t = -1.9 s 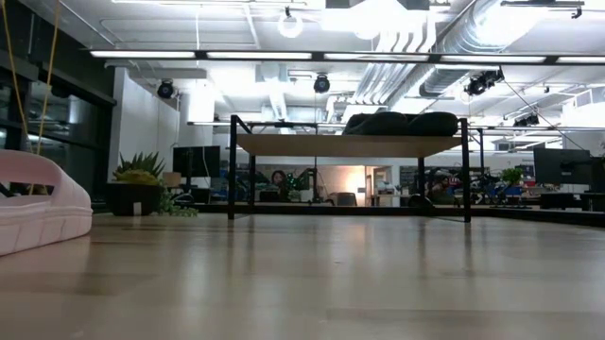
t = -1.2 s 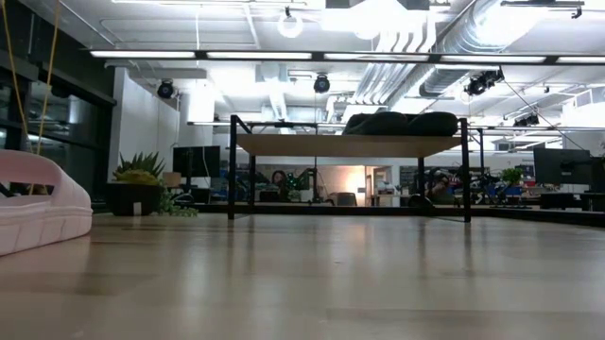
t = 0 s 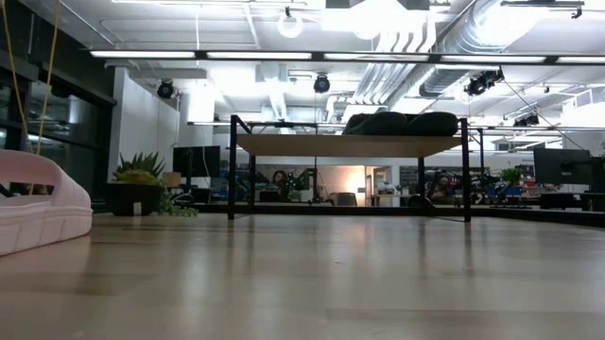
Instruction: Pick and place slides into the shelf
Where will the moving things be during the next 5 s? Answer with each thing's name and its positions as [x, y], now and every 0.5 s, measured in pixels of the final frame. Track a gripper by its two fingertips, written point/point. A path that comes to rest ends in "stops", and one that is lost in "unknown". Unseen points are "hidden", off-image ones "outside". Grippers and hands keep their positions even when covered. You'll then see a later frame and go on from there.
pink slide sandal: hidden hidden hidden hidden hidden hidden [470, 1] [475, 2] [426, 15] [377, 28] [332, 36]

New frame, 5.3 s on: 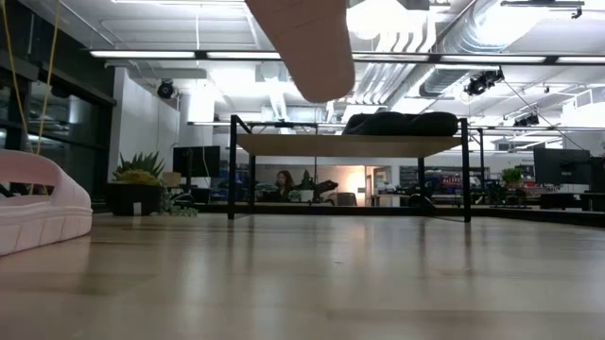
pink slide sandal: [307, 36] [288, 38] [295, 57] [301, 77] [306, 86] [311, 92] [316, 96] [320, 102] [321, 106] stops
robot's left gripper: outside outside [279, 35]/[280, 40] [289, 55]/[289, 60] [294, 71]/[294, 75] [297, 73]/[297, 77] [302, 70]/[303, 73] [303, 81]/[304, 85] [311, 89]/[311, 93] [309, 96]/[309, 100] [312, 95]/[312, 100]
robot's right gripper: outside outside outside outside stops

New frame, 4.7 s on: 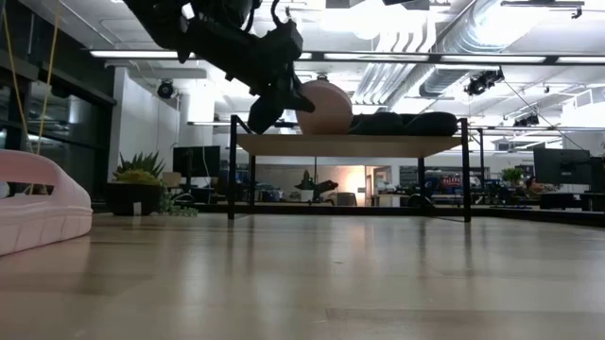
pink slide sandal: [322, 108] [324, 109] [327, 113] [332, 119] stops
robot's left gripper: [311, 96]/[311, 100] [312, 94]/[313, 101] [315, 87]/[315, 102] [319, 75]/[320, 95] [319, 64]/[321, 83] [305, 30]/[308, 45] [272, 9]/[269, 15] outside outside outside outside
robot's right gripper: [384, 1]/[383, 2] [384, 1]/[383, 2] [384, 1]/[383, 2] [384, 1]/[383, 2] [385, 1]/[383, 2] [385, 2]/[383, 2] outside outside outside outside outside

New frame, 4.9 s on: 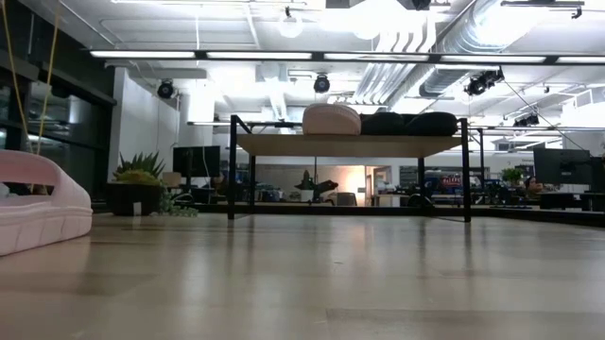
pink slide sandal: [34, 204] [34, 204] [34, 204] [34, 204] [34, 204] [34, 204] [34, 204] [34, 204] [33, 204] [32, 203] [35, 187]
robot's left gripper: outside [82, 25]/[26, 21] [39, 86]/outside [31, 142]/outside [44, 143]/outside [47, 161]/[8, 192] [71, 161]/[44, 190] [72, 160]/[45, 189] [66, 166]/[48, 185] [49, 178]/[47, 180] [46, 179]/[46, 179]

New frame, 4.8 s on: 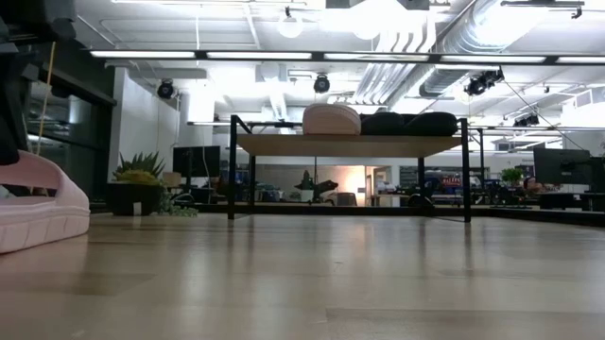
pink slide sandal: [32, 203] [40, 164] [49, 124] [86, 103] [146, 73] [179, 45] [229, 38] [250, 40] [248, 32] [243, 22] [249, 13]
robot's left gripper: [47, 179]/[46, 180] [48, 173]/[48, 174] [90, 114]/[89, 114] [151, 95]/[151, 95] [193, 60]/[193, 60] [216, 37]/[216, 37] [249, 23]/[249, 23] [268, 30]/[268, 30] [270, 19]/[270, 19] outside outside
robot's right gripper: outside outside outside outside outside [357, 9]/[356, 16] [358, 9]/[356, 15] [358, 9]/[356, 15] [354, 16]/[353, 23] outside/[339, 15] outside/[336, 24]

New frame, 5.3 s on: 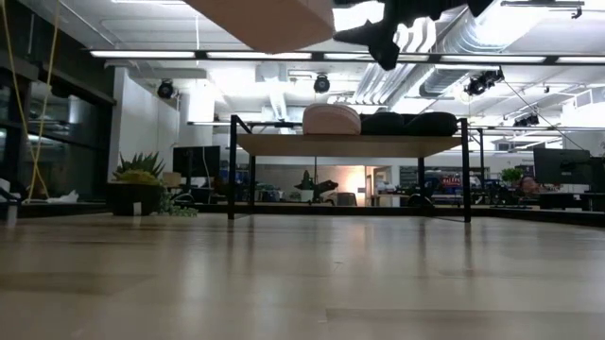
pink slide sandal: [262, 8] [269, 3] [264, 6] [265, 7] [268, 9] [269, 10] [268, 8] [255, 2] [216, 19] [227, 49] [223, 24]
robot's right gripper: [335, 4]/[334, 36] [318, 20]/[317, 53] outside/[317, 39] outside/[319, 40] outside/[320, 39] [309, 14]/[305, 58] [309, 6]/[304, 51] [306, 23]/[305, 29] [303, 37]/[303, 39] [299, 52]/[299, 53] [297, 16]/[297, 16]

